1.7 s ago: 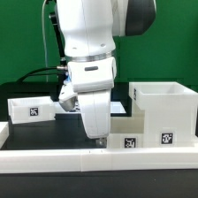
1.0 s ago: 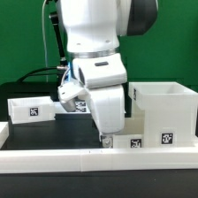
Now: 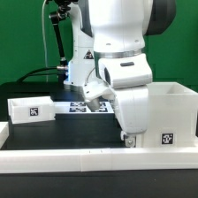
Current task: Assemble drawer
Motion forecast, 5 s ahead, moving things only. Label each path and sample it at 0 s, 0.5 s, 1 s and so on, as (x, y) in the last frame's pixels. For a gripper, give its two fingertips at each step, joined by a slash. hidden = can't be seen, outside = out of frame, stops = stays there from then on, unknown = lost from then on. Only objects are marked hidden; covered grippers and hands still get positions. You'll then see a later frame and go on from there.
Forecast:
gripper: (128, 143)/(120, 128) (126, 142)/(118, 127) (90, 136)/(87, 122) (62, 117)/(63, 106) (54, 114)/(60, 103) (45, 113)/(62, 102) (35, 100)/(60, 94) (34, 97)/(59, 93) (35, 97)/(59, 93) (36, 105)/(59, 101) (37, 112)/(60, 107)

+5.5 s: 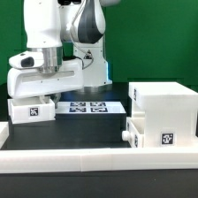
white drawer with knob: (32, 110) (37, 110) (58, 103) (71, 105) (74, 108) (83, 108) (89, 110) (96, 111) (103, 113) (113, 116) (116, 116)
gripper: (45, 110)/(52, 109) (51, 110)/(53, 109) (72, 103)/(73, 103) (82, 104)/(84, 104) (79, 106)/(80, 105) (78, 105)/(79, 105) (86, 111)/(86, 110) (86, 110)/(86, 110) (91, 109)/(91, 109) (102, 112)/(101, 111) (103, 113)/(103, 112)

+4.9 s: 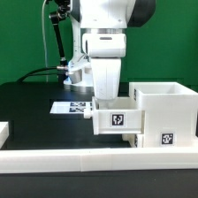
white drawer with knob: (116, 116) (119, 117) (119, 117) (118, 117) (118, 117) (121, 117) (119, 117) (118, 117) (117, 117) stops
gripper: (102, 112)/(102, 112) (106, 113)/(106, 113) (108, 113)/(108, 113) (107, 113)/(107, 113) (105, 114)/(105, 113) (112, 113)/(112, 113) (108, 113)/(108, 113) (106, 113)/(106, 113) (105, 113)/(104, 113) (102, 114)/(102, 113) (101, 114)/(100, 113)

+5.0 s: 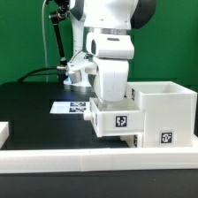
white drawer with knob: (116, 117) (116, 117) (121, 116) (126, 117) (127, 117) (128, 118) (128, 118) (128, 118) (131, 117) (143, 117) (153, 116)
white drawer cabinet: (162, 115) (162, 115) (164, 115) (165, 117) stops
gripper: (101, 114)/(100, 113) (99, 114)/(99, 113) (105, 112)/(104, 111) (110, 112)/(109, 111) (114, 113)/(113, 112) (117, 107)/(114, 102) (102, 91)/(97, 83) (88, 98)/(84, 88) (90, 123)/(84, 109) (111, 126)/(104, 112) (133, 125)/(125, 111)

